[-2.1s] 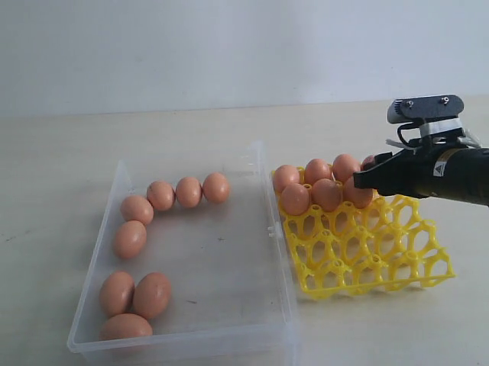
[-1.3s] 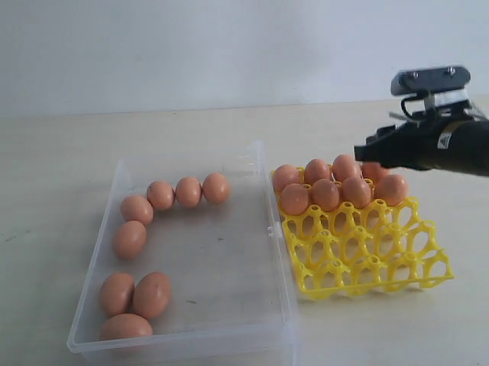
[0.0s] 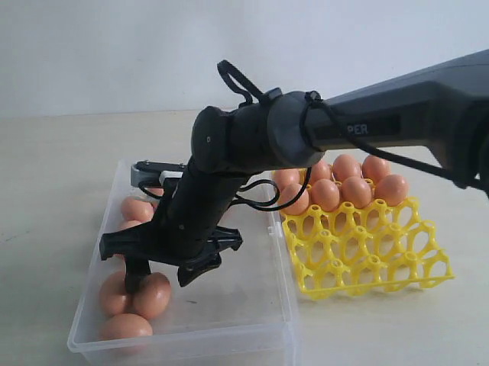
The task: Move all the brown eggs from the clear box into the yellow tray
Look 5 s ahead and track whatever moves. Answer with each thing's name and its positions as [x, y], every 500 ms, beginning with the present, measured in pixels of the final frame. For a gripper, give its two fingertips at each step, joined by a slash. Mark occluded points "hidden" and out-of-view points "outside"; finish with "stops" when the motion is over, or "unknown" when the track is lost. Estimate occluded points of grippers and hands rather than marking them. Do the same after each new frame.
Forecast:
brown egg: [151, 295] [165, 262] hidden hidden [298, 216] stops
brown egg: [116, 294] [116, 294] [116, 294] [116, 294] [116, 294] [116, 294] [116, 294] [116, 294] [110, 297] [106, 299] [103, 303]
brown egg: [126, 332] [123, 332] [123, 332] [123, 332] [123, 332] [123, 332] [123, 332] [123, 332] [114, 331] stops
clear plastic box: [191, 255] [189, 255] [189, 255] [189, 255] [189, 255] [189, 255] [189, 255] [189, 255] [182, 255] [179, 255] [178, 255]
robot's right gripper: [129, 286]/[180, 280] [142, 259]/[180, 251] [264, 161]/[294, 146] [284, 188]/[315, 183] [277, 188]/[308, 180] [285, 182]/[304, 178] [173, 197]/[173, 196] [98, 271]/[147, 267] [92, 294]/[129, 289] [96, 294]/[126, 289] [91, 299]/[137, 289]

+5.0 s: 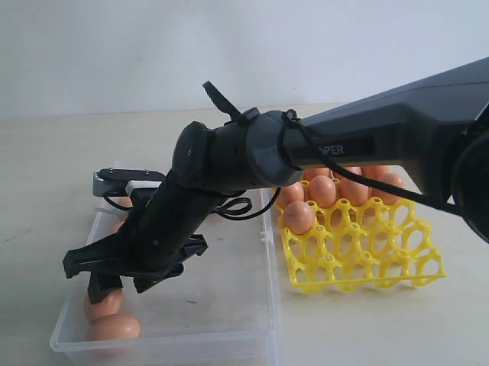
brown egg: [103, 303] [108, 295] [124, 284] hidden [345, 175] [333, 191] hidden [334, 217] stops
brown egg: [113, 332] [111, 329] [107, 319] [103, 311] stops
robot's right gripper: [91, 299]/[137, 289] [90, 295]/[139, 285] [99, 290]/[138, 281] [188, 167]/[224, 157] [329, 179]/[364, 186] [318, 191]/[352, 198] [322, 193]/[361, 199] [331, 130]/[364, 132] [260, 165]/[260, 164] [93, 289]/[147, 272] [74, 301]/[129, 289]

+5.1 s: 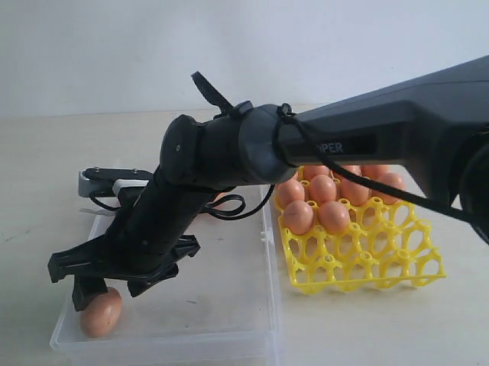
brown egg: [101, 312] [107, 303] hidden hidden hidden hidden [365, 213] stops
brown egg: hidden [121, 239] [121, 239] [121, 239] [121, 239] [121, 239] [121, 239] [121, 239] [121, 240] [124, 229] [235, 159]
clear plastic box: [178, 255] [178, 255] [178, 255] [178, 255] [178, 255] [178, 255] [178, 255] [178, 255] [177, 256] [168, 256] [168, 256]
robot's right gripper: [76, 304]/[130, 291] [86, 305]/[131, 295] [134, 191]/[173, 176] [334, 184]/[373, 169] [351, 203]/[390, 189] [350, 200]/[392, 184] [336, 134]/[341, 132] [165, 189]/[187, 183] [96, 230]/[141, 231] [103, 240]/[139, 238] [205, 127]/[239, 120]

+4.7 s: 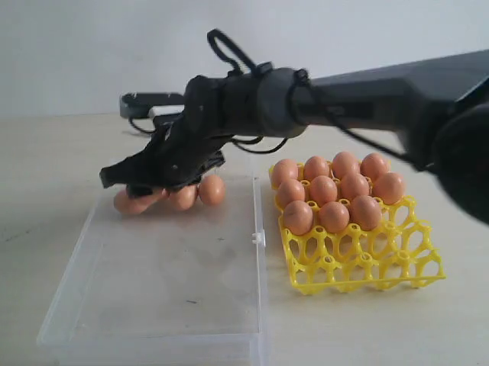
brown egg: [148, 191] [311, 130] [398, 162] hidden hidden [400, 213] [400, 213] [400, 213] [400, 213] [400, 213] hidden
brown egg: [211, 190] [210, 191] [186, 194] [182, 195] [179, 195] [179, 195] [179, 195] [185, 189] [211, 155] [237, 122] [314, 203]
brown egg: [182, 195] [183, 196] [157, 199] [154, 197] [151, 196] [151, 196] [152, 196] [152, 196] stops
brown egg: [130, 201] [125, 211] [122, 212] [123, 212] [123, 213] [123, 213] [123, 213] [124, 213] [126, 212] stops
brown egg: [157, 192] [158, 190] [138, 187] [133, 187] [130, 187] [130, 187] [130, 187] [132, 187] stops
robot's right gripper: [133, 191]/[167, 184] [296, 146]/[330, 134] [379, 176]/[417, 167] [381, 200]/[417, 190] [384, 171]/[418, 159] [230, 139]/[235, 137] [163, 161]/[207, 169] [166, 181]/[207, 188] [176, 183]/[206, 185] [208, 103]/[241, 96] [292, 202]/[325, 193]

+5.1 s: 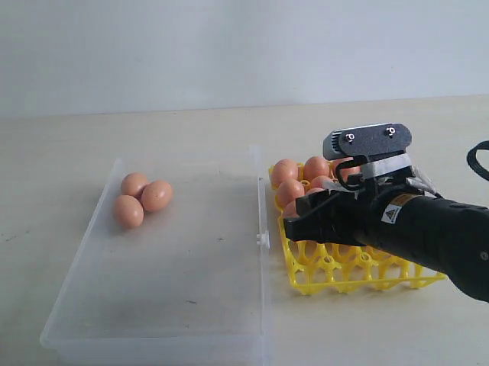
brown egg: [314, 203] [307, 242] [305, 245] stops
brown egg: [156, 196] [156, 196] [156, 196] [156, 196] [157, 195] [160, 192] [163, 189] hidden [356, 213] [341, 216] [343, 245]
robot's right gripper: [297, 208]/[331, 200] [299, 215]/[333, 215] [286, 219]/[322, 222] [220, 127]/[220, 127] [117, 168]/[163, 177] [141, 184]/[182, 191] [147, 185]/[179, 188] [216, 130]/[251, 121] [331, 221]/[369, 212] [318, 219]/[354, 213] [311, 216]/[356, 209]

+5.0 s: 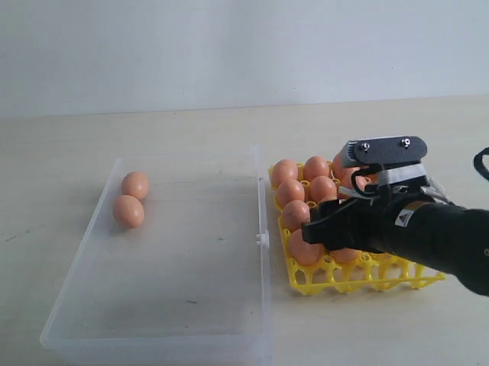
brown egg: [128, 211] [128, 211] [128, 211] [131, 212] [198, 133] [333, 151] [375, 197] [378, 224] [379, 242] stops
robot's right gripper: [311, 216]/[356, 209] [206, 132]/[207, 132] [118, 200]/[160, 185] [112, 217]/[150, 207] [164, 144]/[194, 134] [327, 157]/[363, 147] [361, 210]/[397, 205] [359, 228]/[393, 222] [344, 176]/[356, 172] [214, 113]/[218, 112] [125, 171]/[166, 174]

